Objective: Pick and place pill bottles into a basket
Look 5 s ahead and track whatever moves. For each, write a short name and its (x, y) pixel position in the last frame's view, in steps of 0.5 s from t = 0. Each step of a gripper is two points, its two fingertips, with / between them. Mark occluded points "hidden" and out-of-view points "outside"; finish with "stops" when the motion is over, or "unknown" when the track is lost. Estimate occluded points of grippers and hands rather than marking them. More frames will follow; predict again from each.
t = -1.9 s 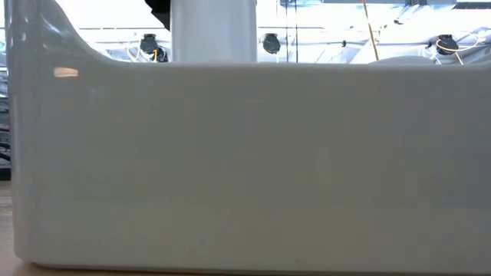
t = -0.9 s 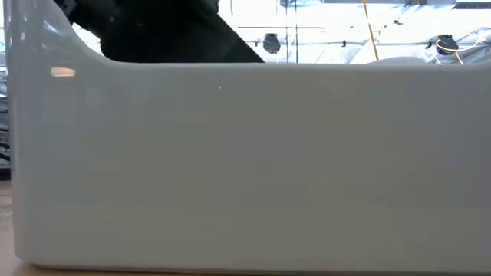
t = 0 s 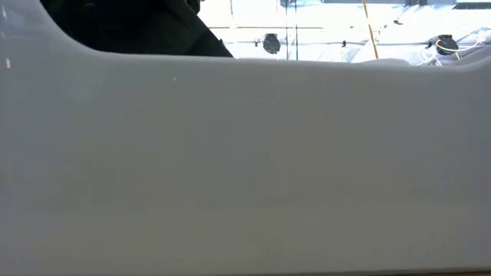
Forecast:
left gripper: (247, 87)/(201, 89) outside outside outside (134, 18)/(117, 0) (131, 13)/(114, 0) (128, 8)/(111, 0) (127, 4)/(109, 0) stops
right gripper: outside outside outside outside outside outside outside (222, 62)/(238, 70) (217, 82)/(237, 89) (218, 99)/(241, 104) (230, 112)/(252, 114)

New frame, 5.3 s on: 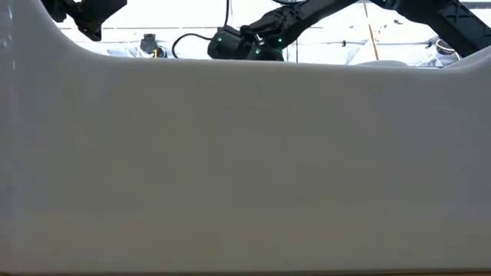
right gripper: (235, 120)/(256, 121) (237, 127)/(258, 129) (239, 132)/(259, 133) (239, 133)/(259, 135) (241, 135)/(257, 137) (242, 134)/(256, 136) (242, 130)/(256, 132) (231, 82)/(246, 85) (221, 44)/(236, 51) outside outside

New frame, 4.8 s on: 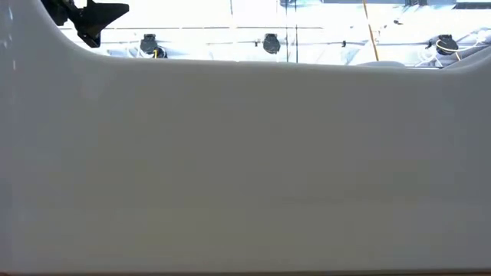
white plastic basket: (254, 146) (254, 146) (254, 146) (254, 146) (254, 146) (254, 146) (254, 146) (254, 146) (261, 149) (263, 150) (265, 150)
white pill bottle: hidden hidden hidden (236, 1) (203, 1) (198, 13) (196, 53) hidden (247, 155) (248, 153) (248, 151)
right gripper: outside outside outside outside outside outside (195, 5)/(216, 28) (213, 69)/(233, 83) (235, 98)/(258, 104) (232, 97)/(264, 103) (224, 90)/(267, 97)

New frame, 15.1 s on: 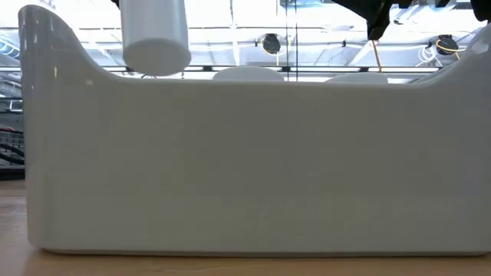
white pill bottle: (153, 17) (142, 67) (144, 130) (155, 139) (163, 149) stops
left gripper: outside (134, 18)/(173, 28) (135, 78)/(166, 83) (146, 86)/(172, 88) (159, 78)/(168, 74) (201, 14)/(147, 4) outside outside (111, 55)/(101, 67) (118, 72)/(100, 67) (112, 73)/(96, 80)
right gripper: (325, 0)/(343, 0) (323, 0)/(341, 0) (323, 0)/(341, 0) (323, 0)/(341, 0) (322, 0)/(340, 0) (321, 1)/(339, 0) (321, 12)/(333, 7) (310, 37)/(312, 45) (307, 57)/(301, 73) (339, 52)/(331, 68) (357, 48)/(348, 65)

